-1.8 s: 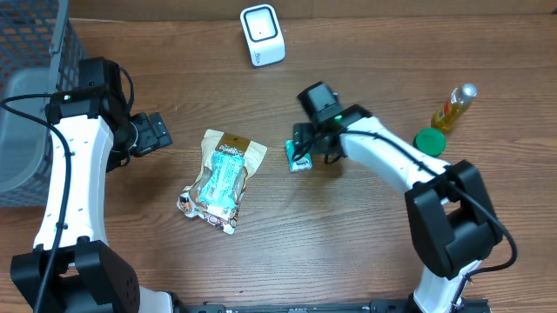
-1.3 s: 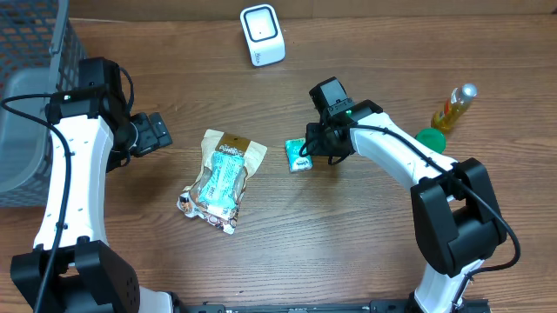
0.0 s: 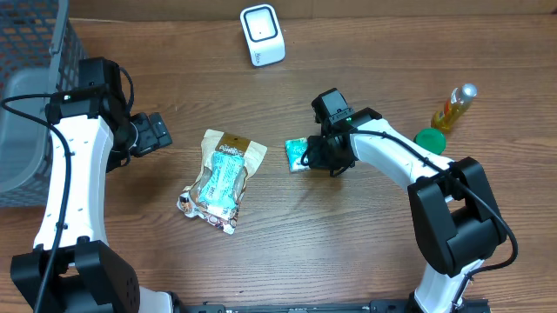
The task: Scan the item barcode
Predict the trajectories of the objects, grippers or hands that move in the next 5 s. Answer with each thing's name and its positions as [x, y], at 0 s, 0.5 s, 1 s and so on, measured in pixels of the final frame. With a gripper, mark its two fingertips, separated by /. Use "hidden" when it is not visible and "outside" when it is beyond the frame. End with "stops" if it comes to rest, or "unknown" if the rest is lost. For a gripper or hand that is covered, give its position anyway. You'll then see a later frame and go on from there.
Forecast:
robot's right gripper: [317, 163]/[318, 163] [309, 167]/[310, 167] [312, 168]/[313, 168] [299, 152]/[314, 151] [298, 153]/[313, 153] [300, 155]/[310, 155] [301, 156]/[309, 156] [302, 158]/[308, 159] [299, 157]/[307, 158] [299, 157]/[308, 158] [298, 152]/[308, 154]

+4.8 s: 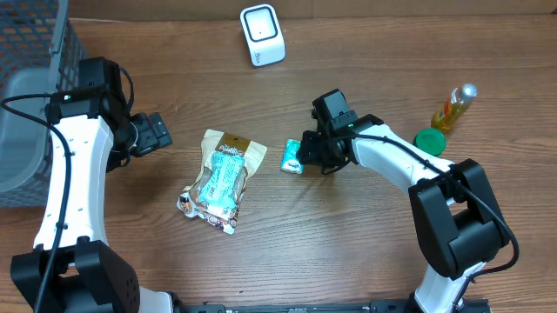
small teal tissue pack: [293, 156] [294, 158] [295, 160] [308, 158] [324, 155] [323, 167] [316, 178] [323, 179] [326, 172] [327, 164] [338, 134]
robot's right gripper: [300, 155]/[309, 157] [300, 155]/[306, 156] [303, 157]/[303, 157] [313, 135]/[313, 135] [334, 143]/[334, 143] [325, 170]/[325, 170] [317, 177]/[317, 177] [333, 177]/[333, 177] [335, 170]/[335, 170] [333, 160]/[333, 160] [354, 140]/[354, 140]

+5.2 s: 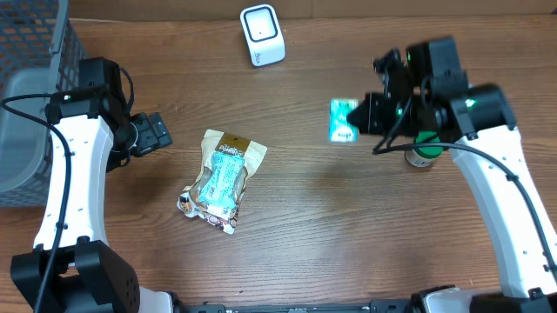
small teal tissue pack: [344, 120] [312, 55] hidden hidden hidden hidden hidden hidden [264, 15] hidden [340, 131]
robot's right gripper: [352, 114]/[352, 114] [324, 47]/[324, 47] [305, 24]/[305, 24] [282, 15]/[282, 15] [278, 25]/[278, 25] [269, 18]/[269, 18] [265, 14]/[265, 14] [266, 21]/[266, 21] [271, 15]/[271, 15] [305, 66]/[305, 66] [348, 123]/[348, 123]

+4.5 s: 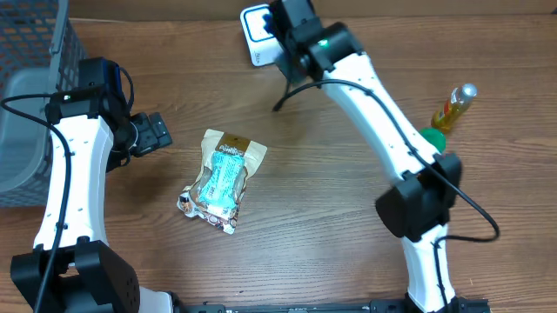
small teal tissue pack: hidden [340, 131] [352, 134] [364, 136] [371, 138] [382, 140] [398, 142] stops
robot's right gripper: [305, 66]/[305, 66] [348, 123]/[348, 123] [360, 126]/[378, 125] [331, 123]/[336, 123] [331, 128]/[331, 128] [369, 136]/[369, 136] [387, 139]/[387, 139] [334, 146]/[341, 146] [272, 159]/[308, 154] [266, 152]/[301, 146] [266, 152]/[301, 146]

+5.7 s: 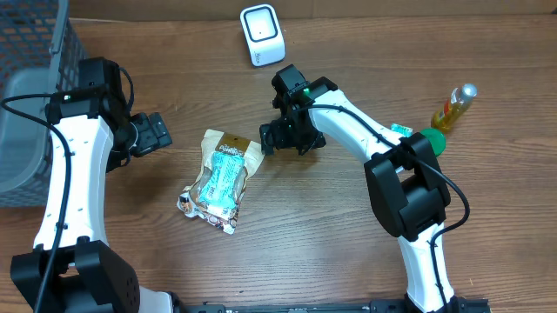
robot's right gripper: [266, 152]/[301, 146] [268, 143]/[296, 140] [238, 156]/[256, 154] [232, 169]/[246, 170] [235, 168]/[245, 169] [235, 170]/[243, 170] [234, 170]/[245, 171] [236, 170]/[245, 170] [237, 171]/[245, 172] [240, 171]/[243, 171] [245, 176]/[245, 176]

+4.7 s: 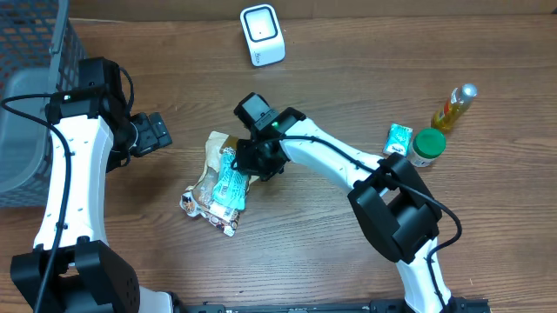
robot's right gripper: [245, 172]/[246, 172] [259, 164]/[259, 164] [258, 147]/[294, 154] [216, 184]/[256, 188] [227, 182]/[251, 185] [240, 188]/[256, 192] [238, 185]/[252, 190] [240, 186]/[249, 189] [241, 184]/[246, 186] [244, 185]/[244, 185] [271, 160]/[271, 160]

